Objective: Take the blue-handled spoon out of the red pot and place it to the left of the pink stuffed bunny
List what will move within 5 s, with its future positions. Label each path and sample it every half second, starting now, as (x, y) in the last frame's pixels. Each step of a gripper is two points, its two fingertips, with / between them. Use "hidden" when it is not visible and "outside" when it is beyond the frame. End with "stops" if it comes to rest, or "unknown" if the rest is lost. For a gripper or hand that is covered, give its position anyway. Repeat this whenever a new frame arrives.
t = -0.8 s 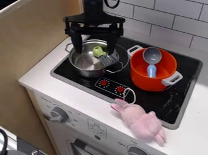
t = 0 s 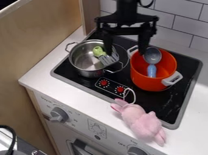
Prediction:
blue-handled spoon: (152, 63) (152, 63) (152, 63) (151, 64) (149, 65) (145, 63) (140, 57) (135, 52) (122, 48) (108, 45) (94, 42)
red pot with white handles: (154, 69) (154, 69) (154, 69) (153, 69) (151, 70) (148, 71) (146, 70) (143, 68) stops
black robot gripper: (109, 55)/(141, 55) (121, 58)/(153, 57) (132, 60)/(164, 60) (136, 67)/(167, 66) (134, 75)/(165, 75) (132, 74)/(158, 74) (130, 68)/(150, 68) (128, 61)/(142, 61) (116, 57)/(129, 57) (101, 53)/(114, 54) (86, 49)/(100, 51)

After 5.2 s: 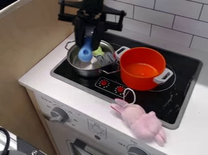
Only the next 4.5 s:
blue-handled spoon: (88, 40) (85, 61) (87, 70) (94, 78) (96, 85) (96, 92) stops
black robot gripper: (80, 48)/(94, 50) (77, 69)/(92, 71) (79, 80)/(93, 81) (86, 88)/(101, 89) (88, 95)/(103, 96) (82, 98)/(106, 99) (73, 95)/(107, 97) (67, 78)/(101, 81) (57, 61)/(92, 65) (57, 54)/(92, 57)

